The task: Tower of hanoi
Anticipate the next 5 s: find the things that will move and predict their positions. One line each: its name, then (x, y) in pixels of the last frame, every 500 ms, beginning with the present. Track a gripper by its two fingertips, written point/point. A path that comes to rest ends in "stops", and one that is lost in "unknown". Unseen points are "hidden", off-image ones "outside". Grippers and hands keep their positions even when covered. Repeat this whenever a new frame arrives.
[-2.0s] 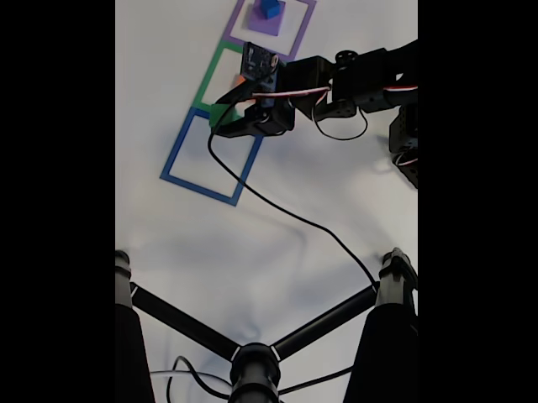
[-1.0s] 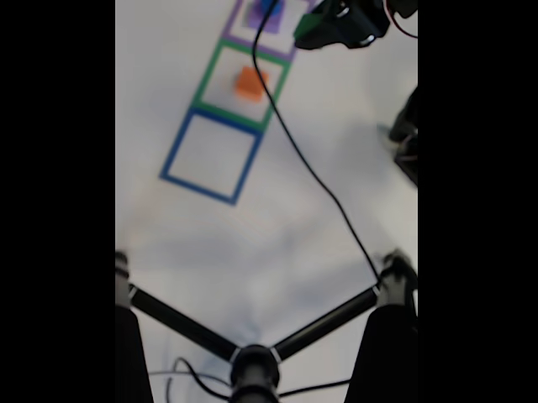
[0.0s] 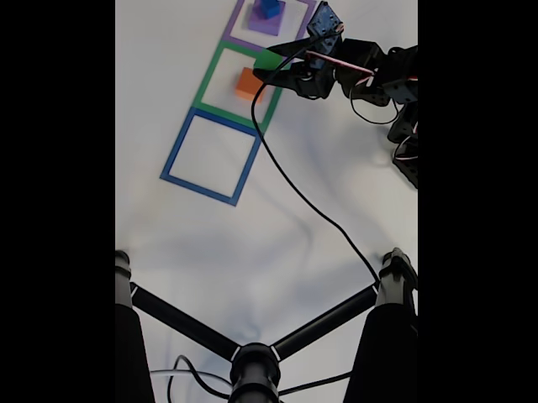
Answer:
green cube: (267, 63) (256, 67) (255, 74) (256, 78) stops
black gripper: (267, 49)/(254, 72) (256, 53)/(242, 76) (254, 60)/(242, 83) (256, 64)/(243, 90) (252, 53)/(236, 84) (246, 29)/(227, 63) outside outside (274, 0)/(256, 16) (268, 0)/(251, 24) (265, 0)/(249, 17)

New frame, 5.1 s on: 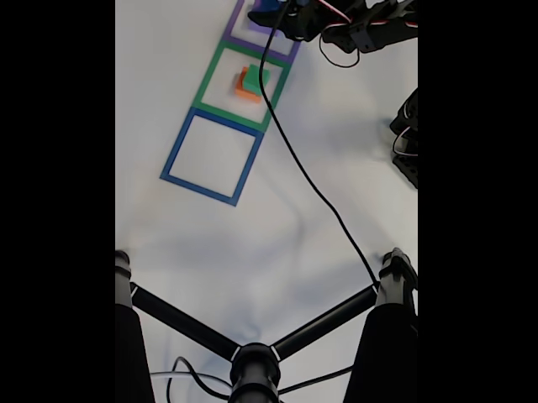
small blue cube: (270, 6) (272, 2) hidden hidden (281, 20) (267, 40) (261, 56) (258, 65) (255, 68) stops
black gripper: (265, 0)/(249, 15) (268, 0)/(259, 8) (267, 0)/(257, 4) (274, 0)/(264, 6) (282, 11)/(270, 30) (268, 29)/(256, 50) (262, 44)/(251, 66) (259, 52)/(249, 74) (257, 55)/(247, 76) outside outside

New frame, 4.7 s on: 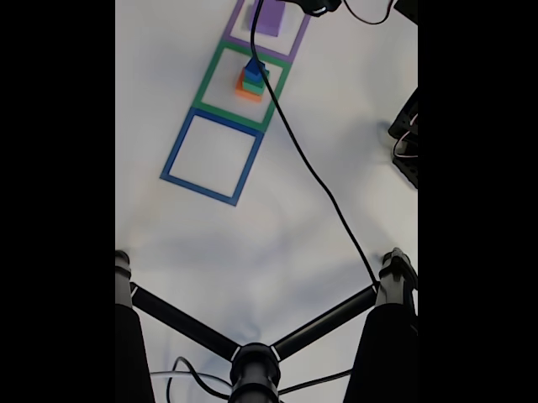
black gripper: outside outside (293, 0)/(272, 22) (289, 0)/(268, 29) (279, 0)/(257, 30) (271, 0)/(249, 31) (270, 0)/(247, 37) (272, 0)/(248, 42) (273, 0)/(248, 42) (273, 0)/(248, 40) (273, 0)/(251, 30)

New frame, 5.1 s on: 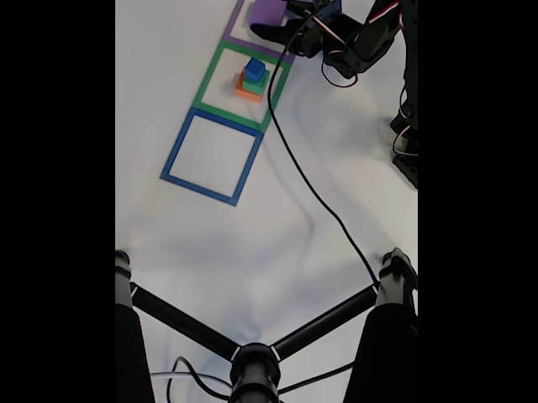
large purple block: (268, 11) (263, 6) (260, 6) hidden hidden hidden (216, 81) (224, 126) (230, 147) (220, 150) (214, 152)
black gripper: (273, 0)/(251, 28) (272, 0)/(252, 23) (265, 0)/(246, 16) (260, 0)/(241, 2) outside outside (225, 55)/(219, 105) (231, 104)/(227, 146) (236, 125)/(234, 166) (226, 129)/(224, 169) (219, 132)/(219, 173)

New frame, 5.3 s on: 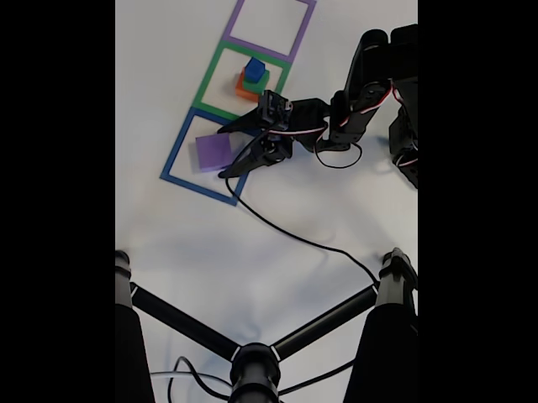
black gripper: (218, 132)/(219, 175) (201, 123)/(203, 170) (234, 67)/(233, 88) (258, 41)/(248, 64) (281, 21)/(261, 54) (273, 35)/(254, 74) (270, 44)/(250, 82) (256, 50)/(239, 89) (255, 51)/(240, 81) (256, 52)/(244, 77) (258, 54)/(247, 73)

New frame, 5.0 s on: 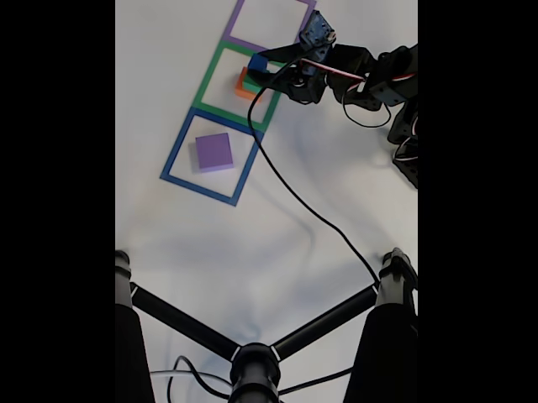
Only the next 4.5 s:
small blue cube: (257, 65) (263, 56) (268, 48) (253, 79) (238, 110) (225, 138) (215, 147) stops
black gripper: (258, 54)/(247, 73) (262, 44)/(253, 67) (266, 35)/(258, 60) (250, 66)/(245, 91) (235, 98)/(231, 122) (221, 126)/(219, 149) (210, 136)/(208, 157) (211, 134)/(209, 160) (198, 117)/(197, 147) (234, 73)/(233, 92)

